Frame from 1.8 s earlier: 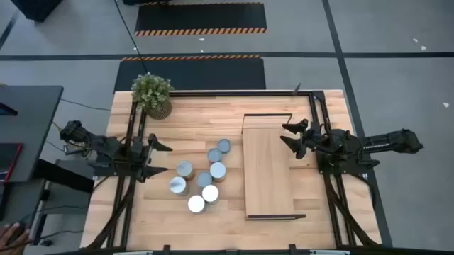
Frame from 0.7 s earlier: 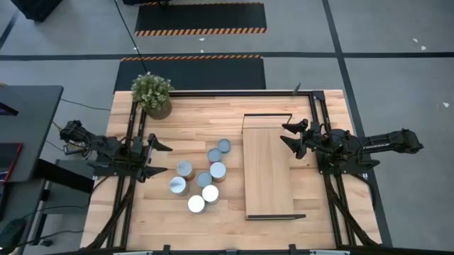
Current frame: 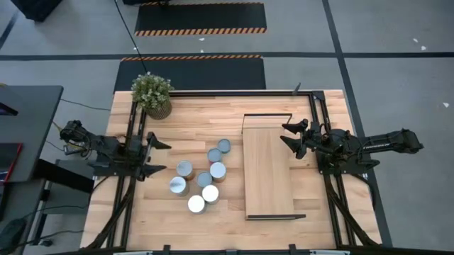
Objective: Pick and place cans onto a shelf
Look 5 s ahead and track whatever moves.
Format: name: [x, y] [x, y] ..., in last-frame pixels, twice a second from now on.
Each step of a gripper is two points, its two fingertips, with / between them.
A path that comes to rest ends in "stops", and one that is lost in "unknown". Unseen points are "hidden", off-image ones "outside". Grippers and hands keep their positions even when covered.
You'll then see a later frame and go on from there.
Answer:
orange can: [218, 172] [218, 172] [218, 172] [218, 172] [218, 172] [218, 172] [218, 172] [217, 171] [217, 169] [220, 165] [245, 149]
robot's left gripper: [171, 146]/[166, 165] [164, 137]/[159, 158] [168, 142]/[166, 164] [174, 144]/[173, 166] [177, 140]/[178, 161] stops
robot's right gripper: [279, 135]/[282, 124] [285, 130]/[285, 119] [257, 124]/[262, 111] [231, 146]/[232, 130] [224, 165]/[220, 149] [223, 178]/[215, 160] [220, 180]/[213, 163] [220, 178]/[214, 161] [220, 176]/[215, 160] [222, 170]/[218, 154] [245, 156]/[244, 139]

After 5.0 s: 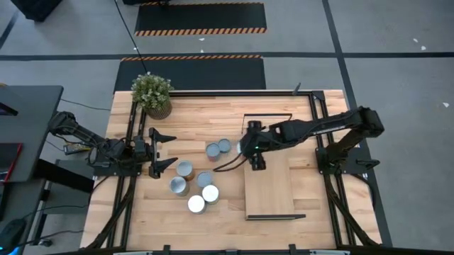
orange can: [245, 149] [272, 142] [279, 137] stops
robot's left gripper: [177, 138]/[179, 158] [177, 138]/[179, 158] [177, 138]/[179, 158] [177, 138]/[179, 158] [177, 138]/[179, 158] [177, 138]/[179, 158] [177, 138]/[179, 158] [186, 153]/[185, 173] [186, 163]/[185, 184] [186, 170]/[184, 191] [185, 173]/[182, 194]
robot's right gripper: [245, 156]/[244, 139] [271, 147]/[274, 131] [278, 142]/[282, 126] [278, 142]/[282, 124] [273, 137]/[278, 119] [251, 153]/[252, 134] [231, 177]/[227, 157] [221, 197]/[216, 178] [212, 204]/[208, 185] [210, 205]/[208, 185] [208, 206]/[207, 186]

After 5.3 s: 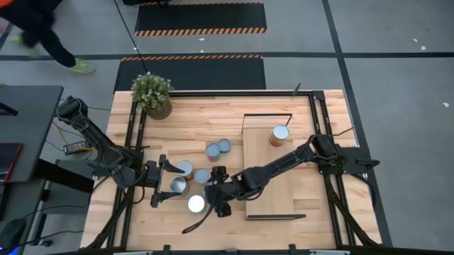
green can: [212, 193] [211, 193] [211, 190] [220, 179] [230, 166] hidden hidden hidden hidden hidden hidden
robot's right gripper: [210, 202]/[209, 182] [212, 200]/[211, 180] [211, 198]/[211, 179] [218, 185]/[219, 168] [236, 165]/[241, 150] [246, 149]/[257, 138] [243, 144]/[256, 131] [241, 145]/[249, 129] [249, 135]/[262, 123] [259, 142]/[261, 124] [268, 144]/[269, 126]

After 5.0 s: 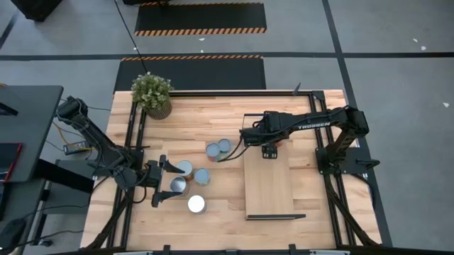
robot's left gripper: [185, 173]/[183, 193] [185, 171]/[184, 191] [185, 171]/[184, 191] [185, 171]/[184, 191] [185, 171]/[184, 191] [185, 171]/[184, 191] [185, 171]/[184, 191] [185, 171]/[184, 191] [185, 171]/[184, 191] [184, 165]/[185, 185] [183, 164]/[185, 184]
robot's right gripper: [268, 144]/[269, 126] [269, 143]/[270, 126] [265, 146]/[263, 129] [264, 143]/[264, 132] [263, 141]/[264, 133] [260, 139]/[262, 136] [258, 137]/[258, 137] [253, 135]/[255, 134] [239, 144]/[241, 138] [218, 165]/[220, 152] [206, 185]/[205, 167]

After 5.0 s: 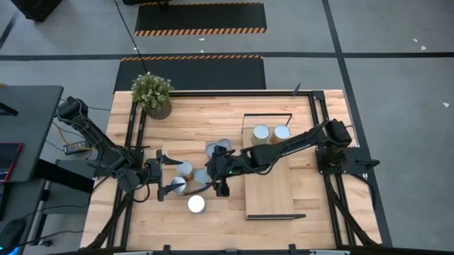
silver can with pale label: [197, 205] [197, 205] [197, 205] [197, 205] [197, 205] [196, 204] [208, 189] [223, 175] [237, 169] [248, 164] [256, 160]
robot's right gripper: [206, 185]/[205, 167] [199, 213]/[196, 195] [196, 217]/[191, 197] [197, 214]/[191, 194] [199, 213]/[193, 193] [198, 212]/[194, 195] [206, 198]/[203, 180] [232, 175]/[234, 158] [242, 172]/[246, 156] [246, 174]/[250, 157] [252, 165]/[260, 151]

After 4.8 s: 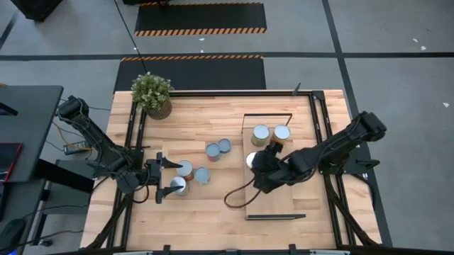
silver can with pale label: [255, 162] [257, 157] [257, 154] [258, 152] stops
robot's right gripper: [251, 168]/[258, 152] [253, 160]/[261, 147] [252, 160]/[261, 145] [254, 156]/[264, 141] [262, 151]/[271, 135] [277, 147]/[288, 132] [281, 135]/[294, 123] [276, 137]/[289, 124] [275, 139]/[288, 126] [275, 140]/[285, 128] [277, 154]/[286, 142]

